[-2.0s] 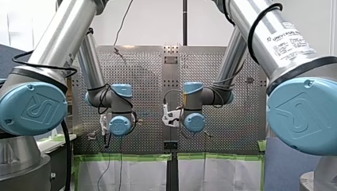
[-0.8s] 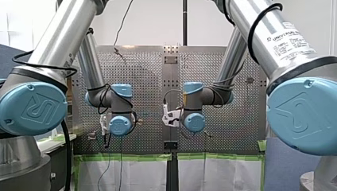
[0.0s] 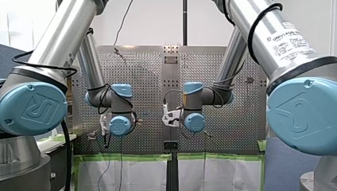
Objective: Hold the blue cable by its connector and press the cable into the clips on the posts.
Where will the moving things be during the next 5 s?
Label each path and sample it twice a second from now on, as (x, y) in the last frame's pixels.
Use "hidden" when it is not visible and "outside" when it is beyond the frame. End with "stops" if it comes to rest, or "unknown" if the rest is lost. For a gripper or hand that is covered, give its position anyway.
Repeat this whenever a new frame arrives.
blue cable: (122, 149) (122, 149) (122, 149) (122, 149) (122, 149) (121, 151) (120, 152) (116, 157) (117, 152) (116, 143) (115, 134)
robot's left gripper: (133, 116) (133, 116) (133, 116) (133, 116) (133, 116) (133, 116) (132, 118) (127, 128) (127, 125) (125, 112) (124, 93)
robot's right gripper: (180, 113) (180, 113) (180, 113) (180, 113) (180, 113) (180, 123) (180, 123) (180, 123) (182, 120) (181, 104) (178, 80)

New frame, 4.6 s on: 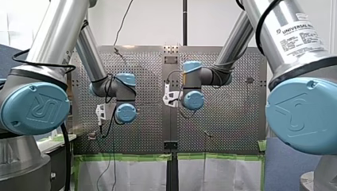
blue cable: (116, 141) (114, 132) (112, 123) (109, 115) (104, 111) (100, 108) (98, 108) stops
robot's left gripper: (124, 108) (123, 89) (118, 69) (110, 49) (105, 44) (102, 49) (97, 51) (98, 49) (99, 54) (99, 52) (100, 51)
robot's right gripper: (180, 99) (178, 75) (175, 64) (169, 65) (165, 56) (163, 52) (163, 50) (162, 51) (163, 51) (165, 51) (168, 52)

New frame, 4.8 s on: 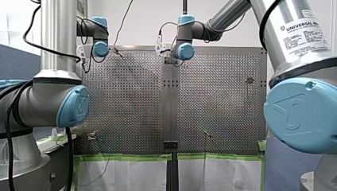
blue cable: (96, 108) (97, 108) (98, 108) (99, 108) (100, 108) (102, 108) (102, 108) (102, 109) (101, 110) (108, 110) (107, 110)
robot's left gripper: (100, 50) (101, 54) (101, 56) (101, 56) (101, 56) (101, 59) (101, 56) (105, 56) (106, 54) (111, 49) (111, 51)
robot's right gripper: (167, 51) (169, 54) (174, 50) (173, 56) (172, 56) (172, 56) stops

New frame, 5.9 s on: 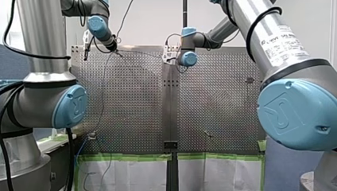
robot's left gripper: (114, 47) (114, 48) (114, 48) (117, 49) (127, 55) (127, 51) (130, 52) (129, 54) (130, 51) (129, 53) (129, 53)

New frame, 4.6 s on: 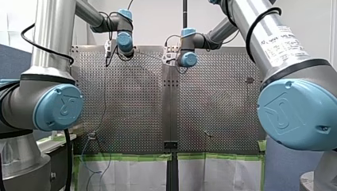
blue cable: (108, 110) (108, 110) (108, 108) (108, 104) (111, 95) (114, 95) (118, 95) (123, 95) (128, 96) (132, 98) (135, 99)
robot's left gripper: (129, 53) (129, 53) (130, 55) (138, 69) (149, 86) (152, 100) (155, 101) (159, 108) (164, 114) (178, 123) (187, 131)
robot's right gripper: (172, 61) (172, 62) (172, 64) (180, 76) (188, 86) (194, 94) (200, 102) (206, 119) (220, 140) (229, 134) (231, 135)

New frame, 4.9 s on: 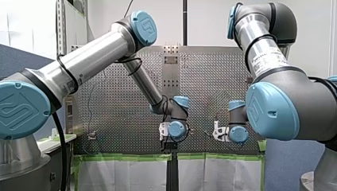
blue cable: (135, 99) (137, 100) (139, 101) (141, 101) (142, 100) (144, 100) stops
robot's left gripper: (185, 129) (190, 142) (193, 142) (190, 139) (190, 136) (194, 134) (193, 136) (192, 134) (191, 134) (189, 134) (185, 131)
robot's right gripper: (231, 134) (231, 136) (235, 139) (244, 138) (245, 136) (248, 135) (249, 134) (250, 133) (249, 135) (249, 136) (250, 132)

